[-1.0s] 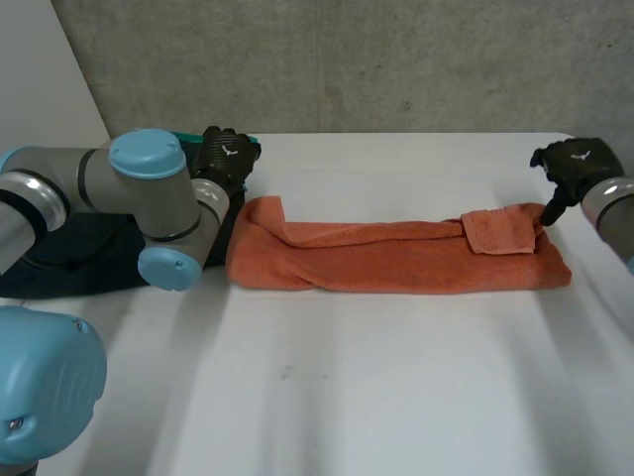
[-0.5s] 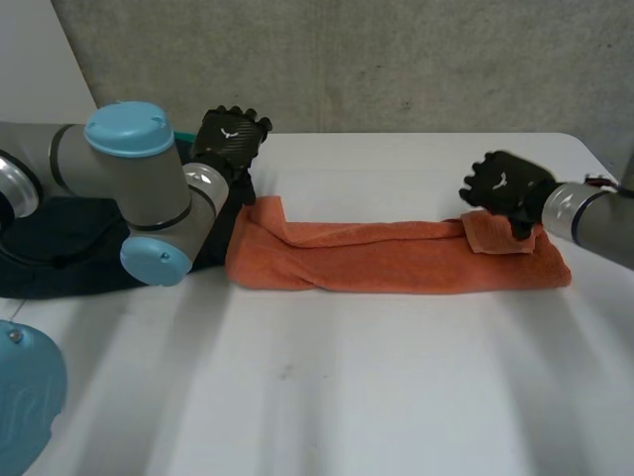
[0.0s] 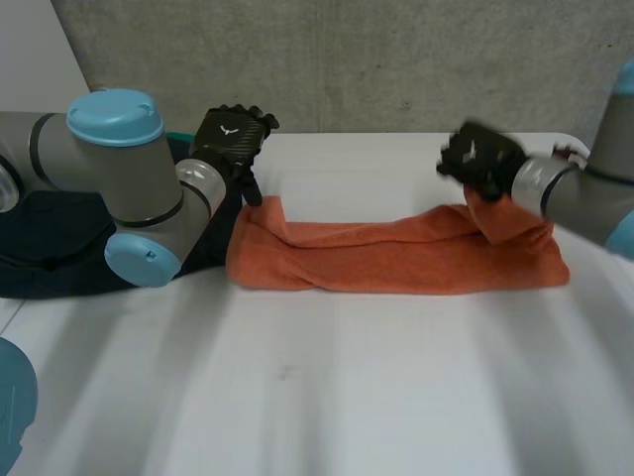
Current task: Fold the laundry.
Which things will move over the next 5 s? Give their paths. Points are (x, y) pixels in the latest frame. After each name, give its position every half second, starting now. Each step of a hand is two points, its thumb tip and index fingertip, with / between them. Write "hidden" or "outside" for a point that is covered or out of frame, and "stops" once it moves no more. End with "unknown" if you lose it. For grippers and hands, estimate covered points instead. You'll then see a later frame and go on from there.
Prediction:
orange towel: (398, 248) (411, 159) (411, 142) (395, 172) (383, 250) (375, 250) (376, 248) (401, 239) (426, 230) (384, 280) (388, 271)
dark navy garment: (111, 225) (111, 225) (111, 225) (111, 225) (111, 225) (103, 216) (73, 187) (80, 190) (88, 192) (97, 195) (97, 195)
left black-gloved robot hand: (256, 202)/(274, 124) (309, 251)/(334, 178) (264, 100)/(275, 59) (282, 188)/(294, 158) (257, 256)/(280, 178) (159, 218)/(175, 193) (111, 167)/(120, 143) (149, 186)/(163, 162) (188, 205)/(206, 181) (188, 257)/(211, 236) (203, 232)/(230, 200)
right black-gloved robot hand: (489, 196)/(464, 182) outside outside (586, 99)/(582, 73) (560, 190)/(552, 169) (545, 207)/(538, 185) (540, 199)/(532, 177) (579, 155)/(573, 132) (617, 111)/(613, 87) (547, 223)/(535, 201) (528, 209)/(522, 184)

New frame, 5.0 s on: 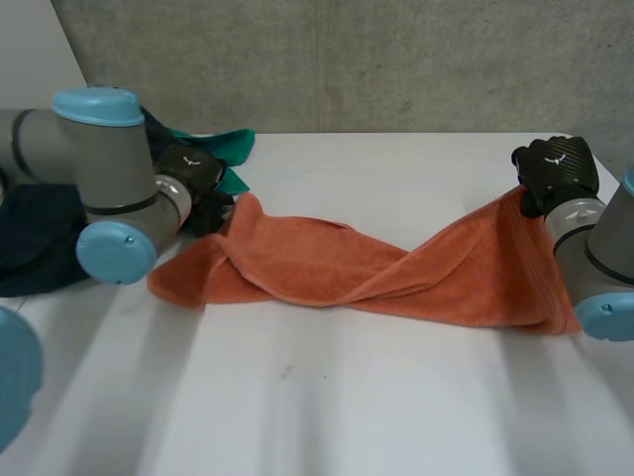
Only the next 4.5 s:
orange towel: (388, 271) (390, 272) (397, 272) (400, 271) (428, 252) (421, 267) (423, 269) (399, 244) (357, 201) (392, 72)
dark navy garment: (97, 195) (97, 195) (97, 195) (97, 195) (107, 202) stops
left black-gloved robot hand: (203, 232)/(230, 200) (168, 338)/(203, 282) (168, 294)/(199, 252) (175, 262)/(199, 239) (117, 213)/(147, 178) (163, 299)/(201, 248) (177, 272)/(206, 238) (146, 212)/(165, 185) (85, 131)/(93, 102) outside
right black-gloved robot hand: (528, 209)/(522, 184) (527, 214)/(520, 189) (528, 217)/(520, 193) (531, 218)/(523, 193) (623, 184)/(613, 164) (585, 214)/(577, 192) (581, 221)/(572, 199) outside outside outside

